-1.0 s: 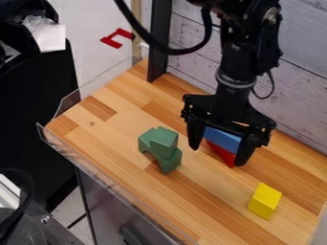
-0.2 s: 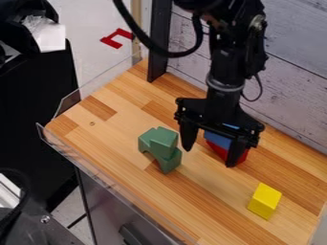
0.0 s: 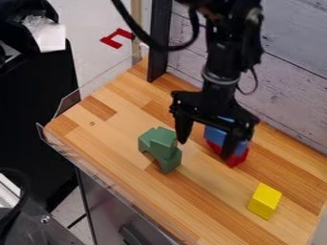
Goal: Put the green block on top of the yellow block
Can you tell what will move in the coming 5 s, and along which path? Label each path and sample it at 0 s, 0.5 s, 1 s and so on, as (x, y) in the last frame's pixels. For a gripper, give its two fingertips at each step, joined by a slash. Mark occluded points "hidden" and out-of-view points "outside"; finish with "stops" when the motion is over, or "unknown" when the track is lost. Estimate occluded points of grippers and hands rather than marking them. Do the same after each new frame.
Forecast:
green cube: (164, 143) (164, 143) (164, 143) (164, 143) (164, 143) (164, 143) (190, 134) (233, 142) (264, 168) (275, 183) (283, 193)
black robot gripper: (182, 143)/(225, 158) (171, 128)/(214, 143) (154, 125)/(196, 137) (145, 134)/(186, 145) (144, 143)/(181, 153) (149, 147)/(178, 155) (175, 139)/(205, 149) (215, 147)/(247, 159) (244, 172)/(278, 187) (254, 184)/(288, 202) (263, 194)/(296, 212)

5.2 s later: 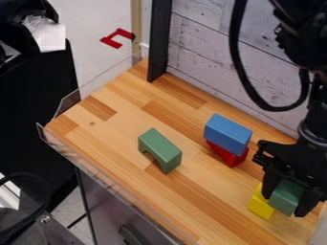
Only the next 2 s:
green cube: (286, 197) (279, 196) (272, 194) stops
black robot gripper: (266, 197)/(299, 216) (260, 196)/(292, 214) (253, 195)/(286, 212) (249, 191)/(287, 209) (244, 186)/(288, 207)

